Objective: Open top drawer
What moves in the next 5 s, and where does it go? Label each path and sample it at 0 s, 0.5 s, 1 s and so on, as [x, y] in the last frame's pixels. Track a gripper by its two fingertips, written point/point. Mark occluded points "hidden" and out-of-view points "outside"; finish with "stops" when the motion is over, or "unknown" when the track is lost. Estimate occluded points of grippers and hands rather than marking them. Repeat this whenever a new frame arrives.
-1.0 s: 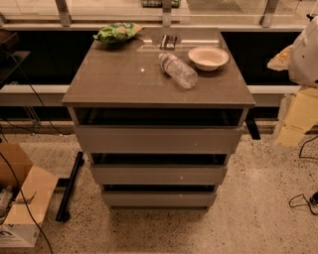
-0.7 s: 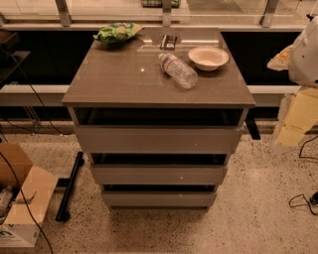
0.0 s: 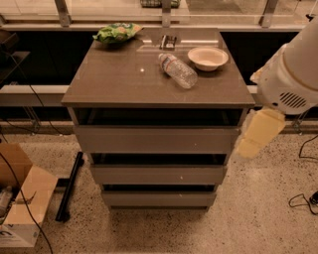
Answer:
robot gripper with yellow fingers: [240, 164]/[233, 156] [210, 162]/[206, 156] [199, 165]/[195, 160] [195, 166]/[191, 161] [183, 170]/[180, 165] [179, 164]/[176, 159] [177, 156]/[175, 152] [176, 150]/[175, 145] [180, 145]/[179, 140] stops

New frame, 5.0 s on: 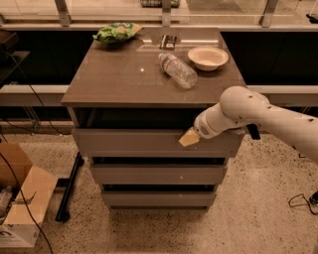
grey top drawer: [158, 136] [158, 135] [158, 135] [158, 138] [158, 141] [158, 144] [158, 147] [158, 149] [158, 149] [158, 153] [158, 154]
robot gripper with yellow fingers: [181, 143]/[181, 139] [182, 154]/[182, 148] [183, 164]/[183, 156] [186, 162]/[186, 155] [190, 159]/[189, 154] [192, 167]/[191, 160] [192, 179]/[192, 171] [195, 185]/[194, 178] [202, 195]/[200, 187] [203, 197]/[201, 188] [203, 193]/[202, 186]

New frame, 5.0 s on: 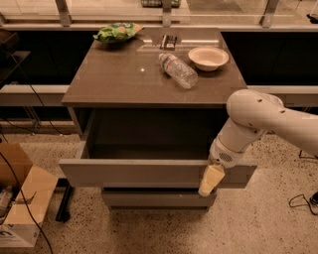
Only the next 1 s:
grey top drawer: [158, 154] [158, 157] [158, 163]

